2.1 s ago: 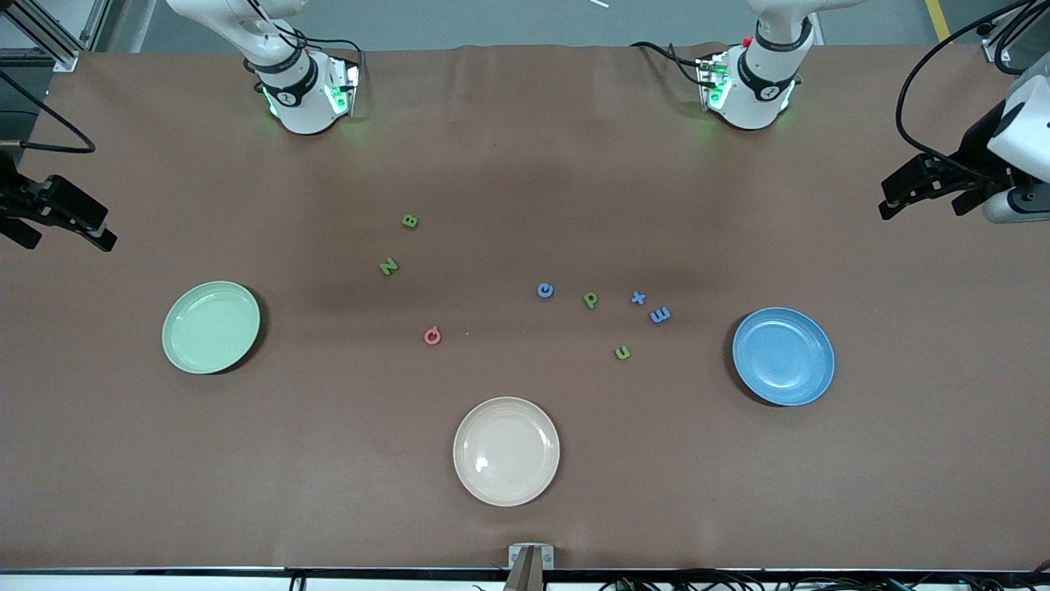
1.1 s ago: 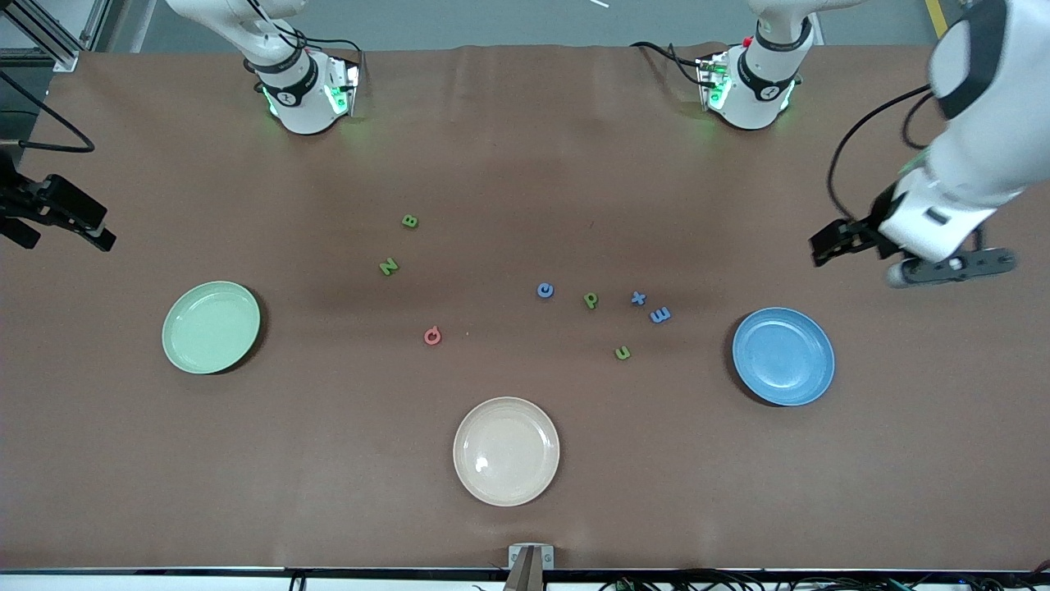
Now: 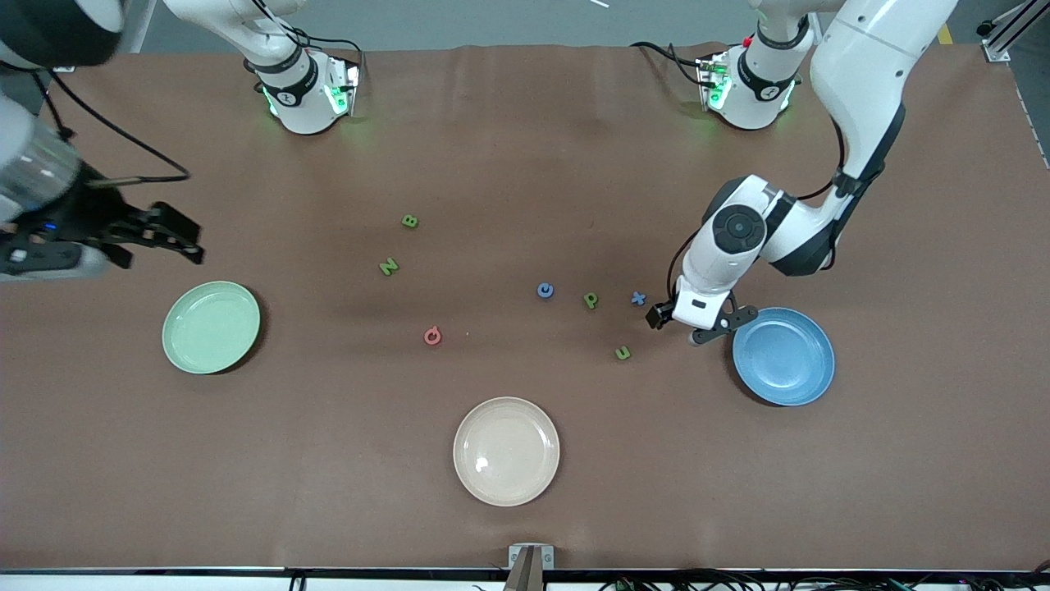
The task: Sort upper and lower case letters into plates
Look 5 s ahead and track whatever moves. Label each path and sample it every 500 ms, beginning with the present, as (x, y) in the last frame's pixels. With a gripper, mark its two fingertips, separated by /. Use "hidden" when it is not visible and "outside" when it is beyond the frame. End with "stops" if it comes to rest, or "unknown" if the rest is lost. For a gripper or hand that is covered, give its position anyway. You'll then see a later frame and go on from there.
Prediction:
blue letter m: (660, 315) hidden hidden hidden hidden hidden hidden hidden (792, 353) hidden hidden
robot's left gripper: (658, 325)/(695, 308) (648, 322)/(678, 307) (649, 322)/(665, 315) (712, 361)/(728, 352) (790, 362)/(809, 351) (748, 350)/(783, 326) (667, 327)/(698, 304) (629, 312)/(649, 290) (630, 312)/(645, 294) (636, 313)/(642, 305) (697, 349)/(705, 341)
robot's right gripper: (130, 262)/(196, 258) (316, 238)/(375, 236) (455, 230)/(507, 231) (509, 256)/(554, 256) (526, 262)/(568, 263) (526, 282)/(566, 284) (528, 288)/(561, 290) (533, 289)/(556, 290) (537, 290)/(552, 291) (536, 285)/(552, 286) (431, 255)/(450, 253)

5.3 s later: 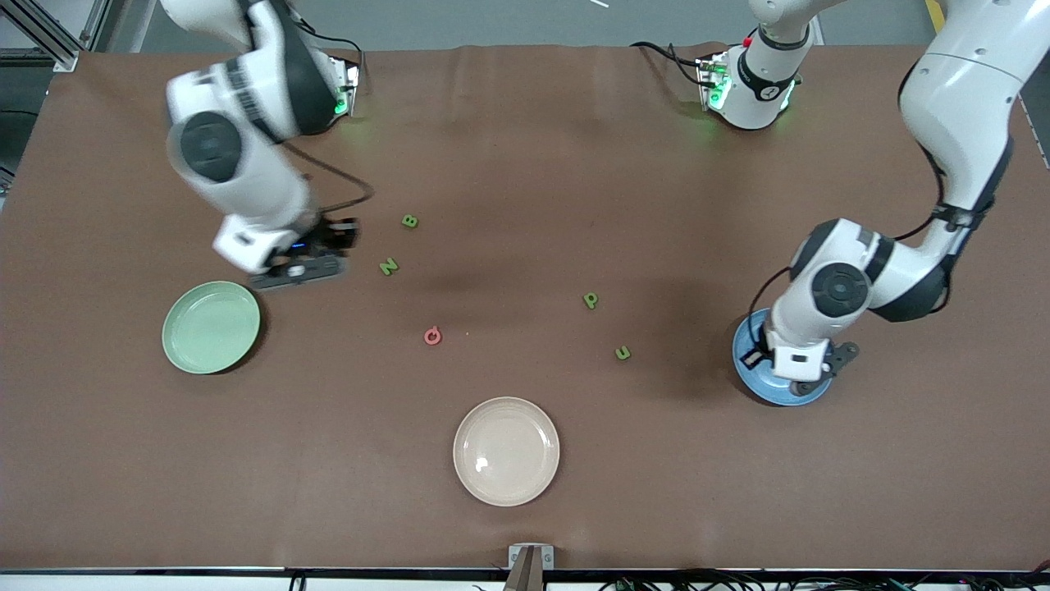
blue letter G: (297, 269) hidden hidden hidden (206, 314) (208, 315) (208, 315) hidden (208, 315) stops
green letter u: (622, 353) (622, 353) hidden hidden hidden hidden hidden (766, 327) stops
robot's left gripper: (754, 359)/(763, 351) (759, 363)/(786, 343) (681, 366)/(717, 341) (615, 359)/(643, 337) (616, 359)/(632, 345) (636, 369)/(645, 360) (732, 374)/(743, 366) (767, 356)/(786, 341) (693, 346)/(729, 319) (602, 312)/(633, 287) (585, 302)/(612, 284)
robot's right gripper: (319, 257)/(338, 253) (193, 296)/(209, 290) (190, 319)/(205, 312) (196, 318)/(210, 311) (199, 317)/(214, 310) (175, 322)/(212, 303) (171, 313)/(218, 300) (252, 300)/(301, 297) (332, 299)/(378, 302) (402, 309)/(444, 315) (415, 322)/(455, 327)

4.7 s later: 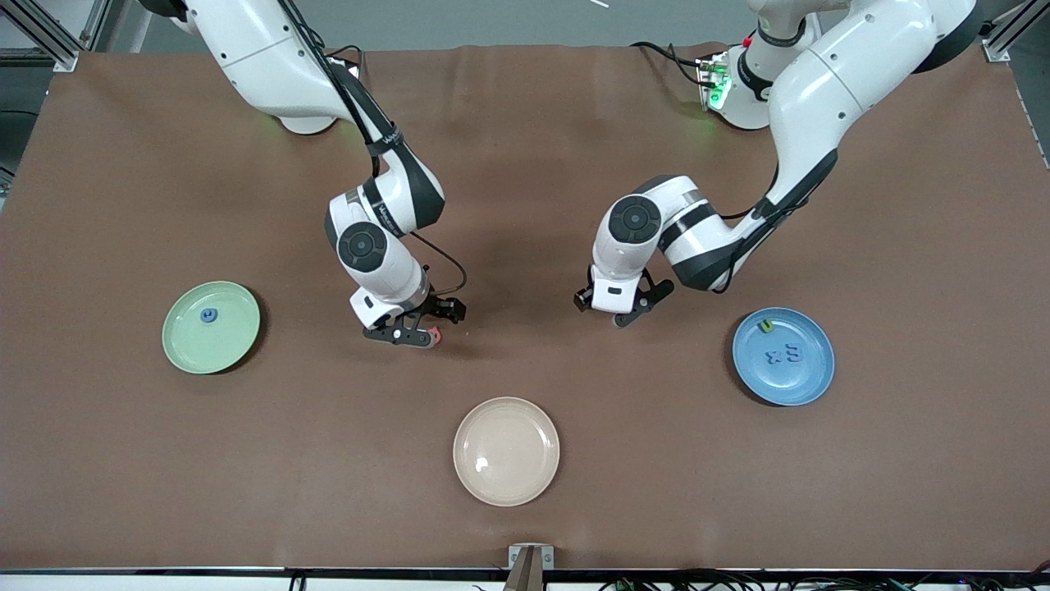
robot's left gripper: (587, 305)/(615, 284) (582, 302)/(607, 285) (582, 300)/(605, 286) (588, 300)/(600, 292) (640, 330)/(650, 323) (749, 354)/(760, 347) (775, 371)/(802, 352) (842, 377)/(896, 354) (862, 302)/(932, 288) (891, 232)/(963, 225) (898, 199)/(971, 193)
robot's right gripper: (414, 314)/(455, 319) (417, 327)/(456, 333) (416, 335)/(451, 339) (418, 339)/(447, 342) (422, 340)/(442, 342) (424, 341)/(440, 342) (371, 325)/(388, 326) (241, 318)/(258, 316) (206, 322)/(223, 319) (226, 321)/(242, 318) (225, 321)/(240, 318)

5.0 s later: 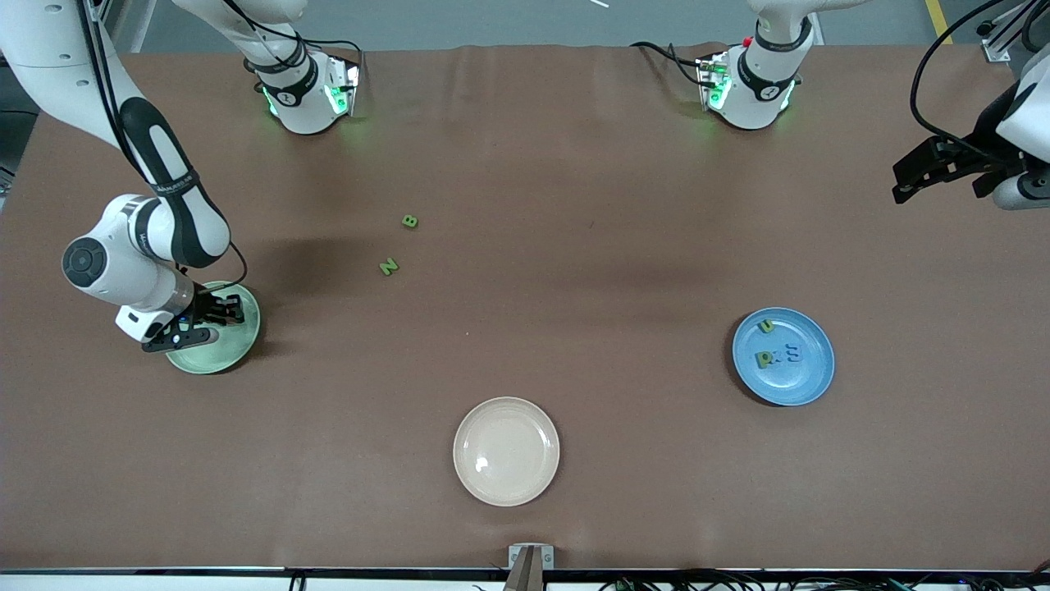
robot's right gripper: (225, 321)/(240, 318) (214, 322)/(245, 315) (188, 300)/(235, 290) (266, 279)/(312, 259) (330, 280)/(370, 256) (351, 283)/(388, 259) (359, 285)/(394, 263) (370, 280)/(400, 259) (373, 276)/(397, 260) (377, 274)/(399, 258) (384, 272)/(396, 264)

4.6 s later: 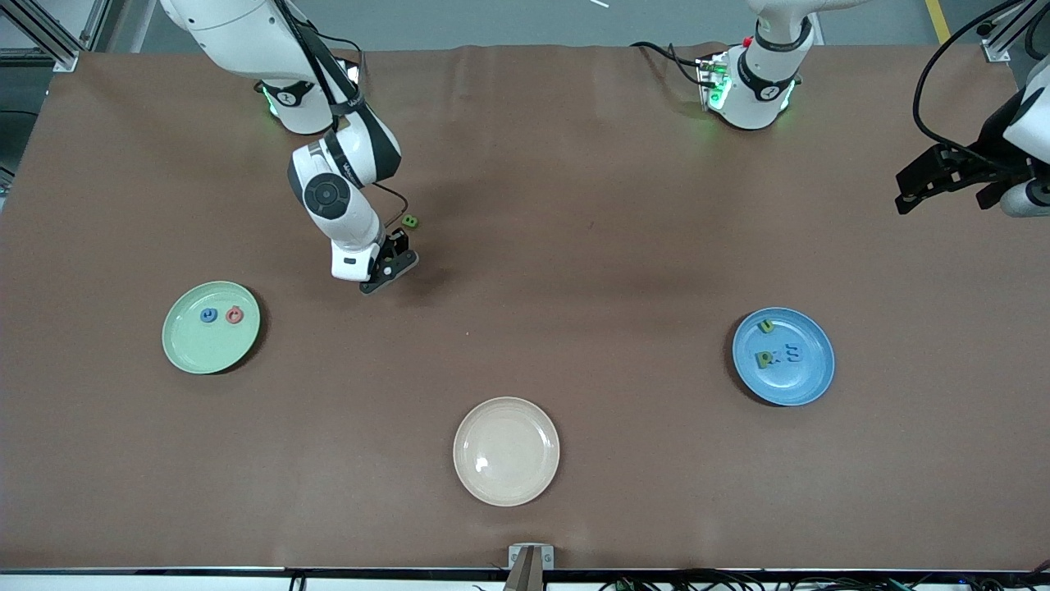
robot's right gripper: (378, 274)/(398, 260) (384, 272)/(396, 264) (358, 272)/(371, 264) (244, 290)/(259, 281) (199, 325)/(212, 316) (206, 349)/(218, 340) (190, 357)/(215, 338) (169, 321)/(206, 300) (233, 265)/(283, 258) (318, 245)/(362, 252) (356, 236)/(395, 246)

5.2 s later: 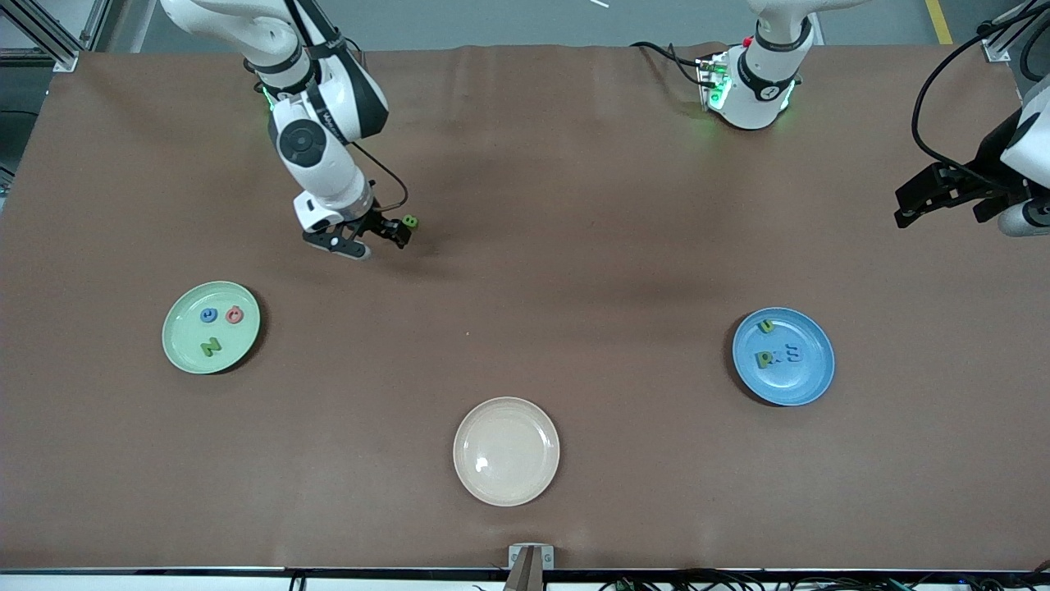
robot's right gripper: (363, 234)/(401, 244) (401, 225)/(436, 237) (396, 228)/(428, 240) (397, 227)/(423, 237) (403, 227)/(422, 234) (414, 225)/(422, 227) (416, 224)/(423, 226) (415, 214)/(440, 220) (424, 207)/(449, 211) (415, 214)/(440, 219) (419, 214)/(439, 218)

